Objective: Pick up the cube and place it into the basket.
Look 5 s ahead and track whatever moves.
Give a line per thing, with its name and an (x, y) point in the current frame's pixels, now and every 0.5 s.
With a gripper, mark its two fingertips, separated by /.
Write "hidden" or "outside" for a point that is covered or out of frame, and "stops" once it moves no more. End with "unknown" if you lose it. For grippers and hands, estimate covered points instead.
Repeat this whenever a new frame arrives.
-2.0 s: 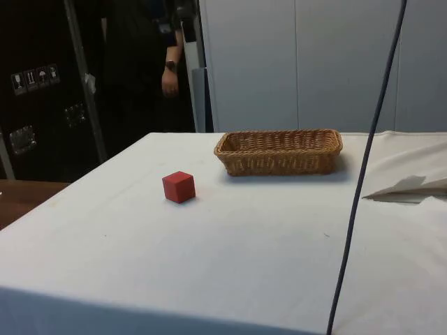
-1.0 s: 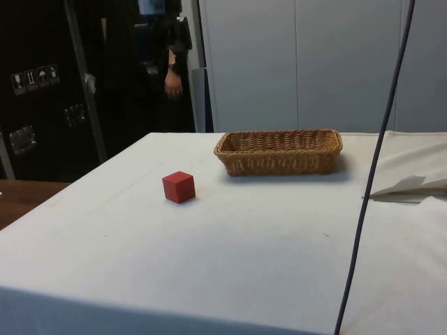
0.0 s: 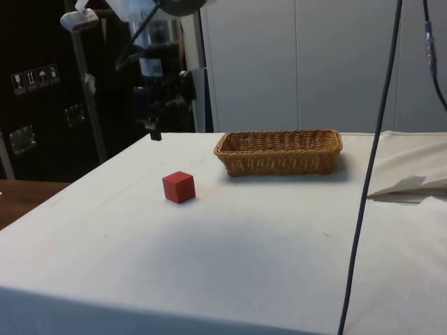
red cube: (179, 187) (179, 187) (179, 187) (179, 187) (179, 187) (179, 187) (178, 187) (177, 183) (170, 162) (166, 143) (174, 125)
black robot gripper: (156, 139)/(186, 123) (159, 156)/(189, 139) (163, 172)/(193, 155) (161, 184)/(192, 166) (161, 193)/(193, 175) (161, 198)/(192, 179) (165, 199)/(189, 179) (166, 195)/(186, 175) (159, 173)/(180, 152) (154, 154)/(176, 133) (163, 136)/(184, 117)

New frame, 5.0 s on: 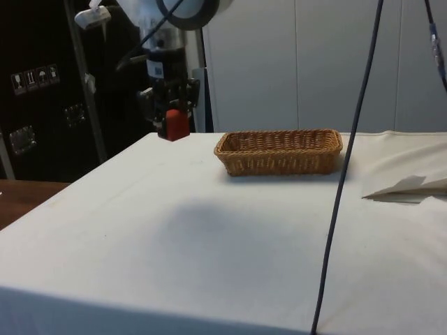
red cube: (174, 125) (184, 112) (199, 99) (216, 92) (232, 90) (246, 91) (260, 93) (271, 99) (276, 110) (279, 120) (279, 125)
black robot gripper: (163, 136)/(184, 117) (173, 121)/(195, 104) (189, 109)/(211, 92) (206, 101)/(227, 84) (224, 99)/(242, 83) (239, 100)/(256, 83) (254, 104)/(268, 86) (266, 110)/(279, 92) (271, 122)/(283, 103) (275, 131)/(286, 113) (275, 136)/(285, 118)

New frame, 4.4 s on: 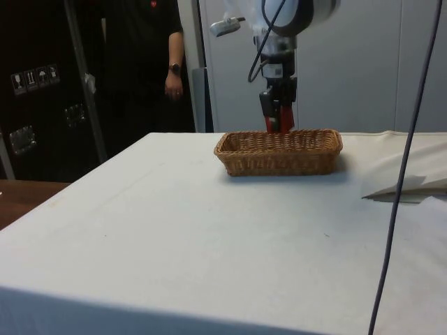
red cube: (279, 119) (279, 124) (279, 129) (278, 134) (276, 139) (276, 143) (276, 146) stops
black robot gripper: (275, 131)/(286, 112) (275, 135)/(285, 117) (275, 140)/(285, 122) (274, 145)/(285, 128) (271, 150)/(283, 133) (271, 154)/(283, 137) (270, 154)/(284, 137) (267, 154)/(286, 136) (261, 144)/(282, 129) (253, 129)/(274, 117) (245, 111)/(268, 103)

